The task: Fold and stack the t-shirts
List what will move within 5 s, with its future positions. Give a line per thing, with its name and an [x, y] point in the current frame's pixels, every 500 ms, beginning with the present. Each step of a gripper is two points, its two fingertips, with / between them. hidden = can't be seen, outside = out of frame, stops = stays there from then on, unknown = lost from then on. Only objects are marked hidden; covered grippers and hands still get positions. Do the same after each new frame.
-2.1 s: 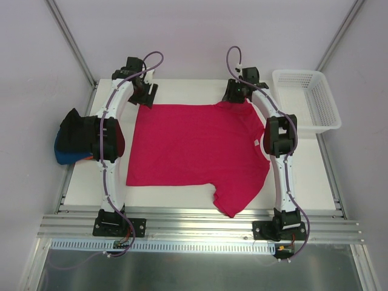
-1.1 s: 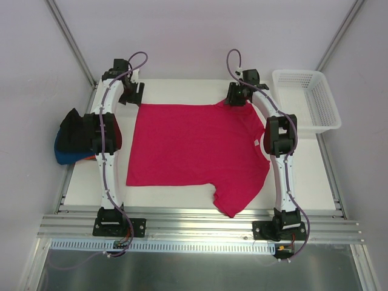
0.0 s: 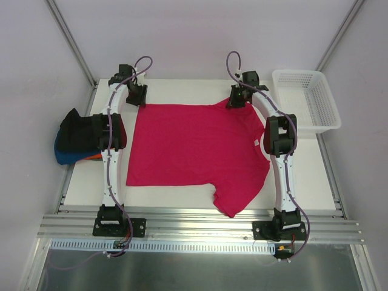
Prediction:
robot's left gripper: [138, 105]/[145, 106] [144, 104]/[144, 104] [143, 102]/[143, 102] [144, 95]/[144, 95] [146, 105]/[147, 105] [141, 103]/[142, 103] stops
robot's right gripper: [227, 107]/[227, 107] [227, 108]/[227, 108] [231, 99]/[231, 99] [234, 91]/[234, 91] [230, 106]/[230, 106] [223, 122]/[227, 122] [245, 120]/[252, 122] [238, 119]/[242, 120] [242, 123]/[245, 124] [243, 127]/[246, 128] [245, 128]/[245, 128]

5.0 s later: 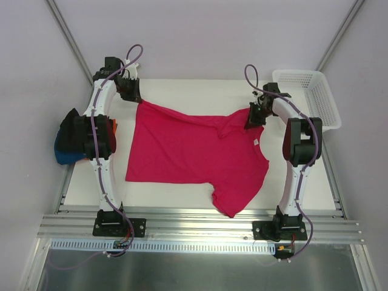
robot's left gripper: [141, 101]/[142, 102] [140, 109]/[141, 109] [138, 110]/[139, 110] [138, 114]/[139, 115] [138, 117]/[139, 117] [138, 121]/[139, 121] [138, 127]/[139, 127] [135, 131]/[138, 131] [132, 132]/[141, 133] [130, 136]/[144, 137] [156, 125]/[157, 111]
robot's right gripper: [245, 128]/[245, 128] [248, 117]/[248, 117] [250, 121]/[250, 121] [252, 122]/[252, 122] [253, 127]/[253, 127] [252, 134]/[252, 134] [256, 144]/[256, 144] [258, 148]/[258, 148] [256, 147]/[267, 148] [232, 158]/[240, 151] [234, 180]/[238, 167]

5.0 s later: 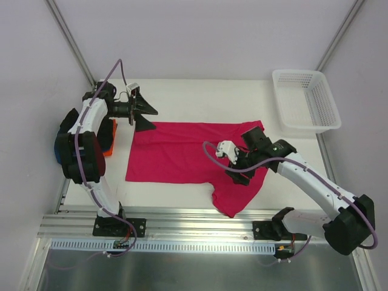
crimson t-shirt: [201, 158] [201, 158] [201, 158] [202, 154] [202, 149] [202, 144] [202, 139] stops
robot's left gripper: [156, 125]/[157, 111] [142, 113]/[151, 108] [149, 135]/[160, 130] [154, 135]/[165, 131] [153, 129]/[166, 125] [146, 120]/[162, 122] [141, 107]/[158, 111] [128, 102]/[144, 103] [116, 120]/[135, 120] [114, 119]/[133, 120] [117, 121]/[136, 122]
robot's right gripper: [234, 182]/[237, 169] [228, 134]/[241, 130] [228, 132]/[240, 135] [231, 133]/[242, 137] [229, 118]/[240, 123] [229, 114]/[239, 120] [230, 110]/[241, 116] [233, 143]/[240, 132] [237, 183]/[236, 173] [239, 197]/[236, 188] [237, 193]/[236, 191]

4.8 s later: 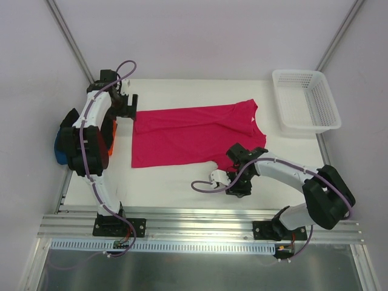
crimson t-shirt: [202, 139] [202, 138] [201, 137] [201, 136] [201, 136] [201, 136] [201, 136] [201, 134] [202, 130] [201, 127] [201, 125]
robot's left gripper: [116, 119]/[135, 120] [116, 134]/[133, 138] [117, 144]/[131, 152] [133, 158]/[142, 160] [132, 167]/[144, 167] [131, 170]/[143, 168] [135, 168]/[138, 168] [132, 158]/[133, 158] [129, 137]/[129, 137] [131, 130]/[132, 130] [135, 129]/[136, 129]
robot's right gripper: [239, 197]/[237, 190] [233, 182]/[233, 182] [231, 165]/[231, 165] [231, 163]/[231, 163] [231, 163]/[231, 163] [231, 163]/[231, 163] [231, 163]/[231, 163] [240, 148]/[240, 148] [246, 127]/[246, 127] [250, 110]/[250, 110] [252, 100]/[252, 100]

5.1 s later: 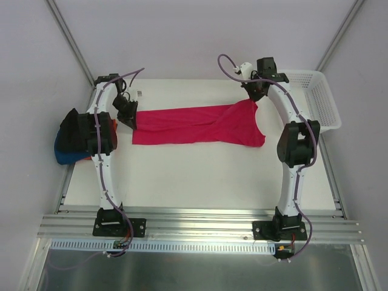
crimson t-shirt: [201, 124] [201, 124] [201, 124] [200, 123] [200, 122] [200, 122] [199, 122] [194, 128] [192, 131] stops
robot's left gripper: [136, 129]/[136, 129] [135, 127]/[136, 127] [134, 125]/[135, 125] [124, 118]/[142, 120] [146, 112]/[159, 112] [147, 116]/[159, 116] [146, 122]/[159, 123] [142, 151]/[156, 152] [141, 127]/[156, 130] [137, 136]/[151, 137] [135, 141]/[148, 142]
robot's right gripper: [251, 98]/[251, 98] [249, 101]/[249, 101] [250, 100]/[250, 100] [247, 100]/[259, 92] [223, 109]/[236, 110] [223, 119]/[234, 123] [227, 112]/[238, 117] [221, 104]/[232, 110] [224, 99]/[235, 105] [226, 119]/[237, 126] [226, 124]/[238, 130]

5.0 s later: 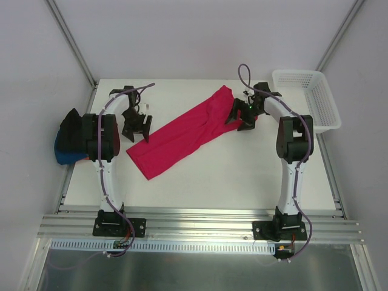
crimson t-shirt: [192, 131] [192, 129] [195, 131] [198, 134] [201, 136] [200, 136] [200, 136] [200, 137] [206, 140] stops
robot's left gripper: [135, 141]/[148, 142] [137, 144]/[149, 146] [148, 156]/[159, 160] [161, 180]/[171, 186] [167, 181]/[176, 188] [157, 167]/[166, 177] [171, 162]/[180, 171] [179, 171]/[189, 178] [193, 178]/[202, 185] [192, 131]/[205, 145] [168, 162]/[182, 162]
robot's right gripper: [226, 124]/[238, 130] [226, 111]/[237, 116] [224, 99]/[235, 105] [221, 99]/[232, 104] [219, 96]/[230, 101] [224, 96]/[235, 102] [216, 99]/[226, 104] [212, 101]/[222, 107] [211, 99]/[220, 105] [231, 87]/[244, 92] [227, 174]/[239, 184]

